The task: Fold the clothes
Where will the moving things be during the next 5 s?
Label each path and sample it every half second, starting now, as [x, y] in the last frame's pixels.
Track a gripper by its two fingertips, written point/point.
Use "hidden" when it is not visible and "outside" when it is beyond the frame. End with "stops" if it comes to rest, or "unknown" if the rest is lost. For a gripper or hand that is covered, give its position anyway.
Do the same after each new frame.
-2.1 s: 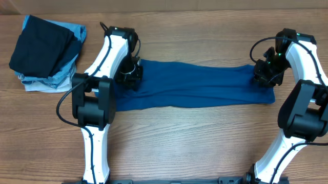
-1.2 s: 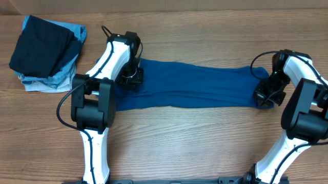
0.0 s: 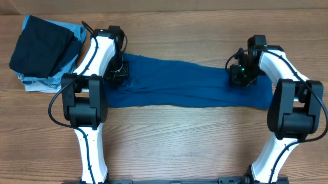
blue shirt: [182, 84] [186, 73] [186, 73] [186, 73] [190, 72] [198, 72] [205, 71] [191, 70] [182, 70] stops
robot's left gripper: [118, 83]/[118, 83] [126, 71]/[126, 71] [124, 51]/[133, 51] [124, 51]/[140, 50] [124, 51]/[140, 51] [130, 50]/[134, 50] [128, 49]/[133, 49] [115, 47]/[120, 47] [114, 48]/[121, 48] stops
robot's right gripper: [231, 84]/[231, 84] [236, 67]/[236, 67] [262, 59]/[272, 62] [266, 75]/[275, 77] [261, 77]/[266, 79] [266, 75]/[267, 75] [291, 70]/[291, 70] [238, 61]/[239, 61] [208, 65]/[208, 64] [184, 65]/[198, 59] [196, 67]/[210, 63]

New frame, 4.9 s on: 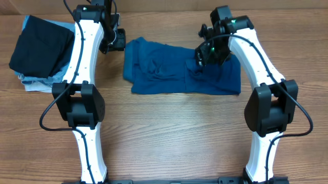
robot's left gripper: [115, 49]/[123, 49] [115, 50]/[123, 49] [115, 49]/[123, 49] [115, 50]/[123, 49] [114, 50]/[123, 49] [110, 50]/[128, 48] [110, 49]/[128, 47] [110, 49]/[128, 47] [117, 47]/[136, 46] stops
robot's right gripper: [197, 66]/[212, 61] [194, 79]/[202, 77] [185, 77]/[188, 75] [206, 56]/[206, 56] [188, 65]/[188, 65] [206, 62]/[208, 62] [200, 87]/[201, 87] [208, 81]/[214, 80] [214, 68]/[221, 68] [197, 57]/[200, 57] [183, 64]/[188, 63]

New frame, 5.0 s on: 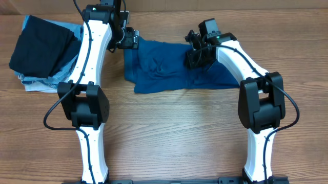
blue shirt: [181, 66] [181, 66] [181, 66] [181, 66] [181, 66] [181, 66] [181, 66] [181, 66] [181, 66] [203, 62] [192, 59]
robot's right gripper: [183, 64]/[188, 63] [194, 50]/[203, 47] [195, 56]/[201, 55] [190, 56]/[190, 56] [186, 47]/[198, 43] [241, 53]/[251, 54] [228, 70]/[237, 70] [227, 67]/[242, 69] [227, 73]/[228, 74] [254, 62]/[254, 62] [218, 43]/[218, 42]

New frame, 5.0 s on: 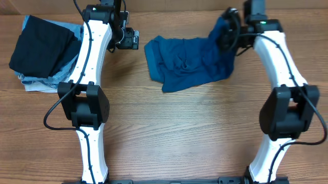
blue shirt: [192, 59] [183, 62] [179, 64] [179, 64] [178, 64] stops
robot's left gripper: [115, 47]/[136, 46] [115, 45]/[136, 45] [114, 45]/[136, 45] [115, 45]/[136, 45] [165, 43]/[165, 43] [158, 56]/[158, 56] [158, 48]/[159, 48] [158, 89]/[158, 89] [183, 62]/[183, 62] [186, 45]/[186, 45] [157, 55]/[158, 55]
robot's right gripper: [218, 43]/[218, 42] [179, 53]/[179, 53] [169, 58]/[170, 57] [147, 74]/[158, 63] [218, 33]/[240, 34] [234, 32]/[257, 35] stops

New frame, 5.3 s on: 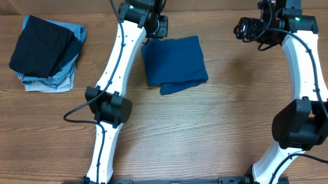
blue shirt: [176, 63] [176, 63] [176, 62] [178, 61] [179, 60] [175, 60] [175, 60] [175, 60] [176, 60] [180, 58] [189, 57]
robot's left gripper: [156, 32]/[160, 32] [148, 71]/[171, 67] [142, 79]/[164, 74] [147, 76]/[169, 72] [163, 72]/[164, 72] [149, 67]/[151, 67] [136, 67]/[158, 70] [141, 71]/[161, 67] [153, 69]/[169, 60] [157, 66]/[174, 58] [163, 64]/[180, 59]

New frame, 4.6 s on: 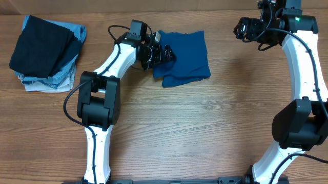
blue shirt: [181, 58] [191, 56] [184, 59] [170, 56] [151, 50] [128, 39] [82, 37] [47, 28] [43, 21] [47, 24] [51, 38]
robot's left gripper: [159, 65]/[176, 58] [167, 64]/[184, 60] [171, 67]/[171, 66] [145, 55]/[145, 55] [145, 49]/[146, 49] [123, 19]/[125, 19] [62, 24]/[63, 23] [10, 71]/[12, 70] outside [26, 2]/[27, 2] [39, 49]/[40, 48]
robot's right gripper: [234, 32]/[257, 35] [234, 32]/[257, 35] [234, 32]/[257, 35] [235, 27]/[258, 30] [235, 21]/[258, 23] stops

